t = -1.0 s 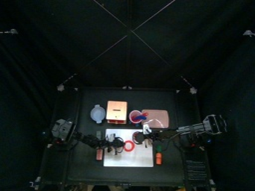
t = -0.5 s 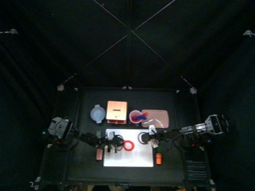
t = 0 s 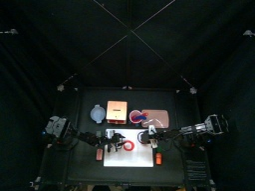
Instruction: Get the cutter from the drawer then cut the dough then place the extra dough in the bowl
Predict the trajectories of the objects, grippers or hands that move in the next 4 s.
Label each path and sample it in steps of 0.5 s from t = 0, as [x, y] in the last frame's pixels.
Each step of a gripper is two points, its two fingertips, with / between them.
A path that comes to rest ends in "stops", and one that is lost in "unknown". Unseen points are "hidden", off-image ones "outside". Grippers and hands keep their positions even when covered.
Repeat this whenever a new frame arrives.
red dough ring: [128, 146] [129, 146] [129, 146] [129, 146] [122, 135] [111, 118] [98, 109] [98, 112] [98, 114]
robot's left gripper: [125, 135]/[126, 143] [126, 135]/[127, 143] [127, 136]/[127, 143] [127, 138]/[127, 143] [129, 136]/[129, 141] [114, 115]/[115, 120] [96, 106]/[98, 111] stops
robot's right gripper: [144, 142]/[142, 133] [142, 143]/[141, 134] [141, 144]/[140, 135] [141, 144]/[140, 135] [141, 141]/[140, 132] [140, 135]/[139, 127] [140, 133]/[140, 125] stops

